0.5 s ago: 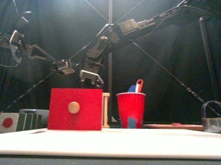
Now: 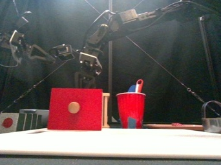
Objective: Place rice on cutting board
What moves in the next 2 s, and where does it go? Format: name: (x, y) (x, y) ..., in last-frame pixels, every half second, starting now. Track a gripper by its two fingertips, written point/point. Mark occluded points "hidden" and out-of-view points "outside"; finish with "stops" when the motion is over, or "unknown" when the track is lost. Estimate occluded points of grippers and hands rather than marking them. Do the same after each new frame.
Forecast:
pale wooden block: hidden (87, 83) (112, 66) (140, 84) (168, 102)
robot's right gripper: (73, 101)/(76, 102) (80, 80)/(84, 84) (98, 55)/(104, 64) (130, 65)/(141, 74) (145, 89)/(168, 98)

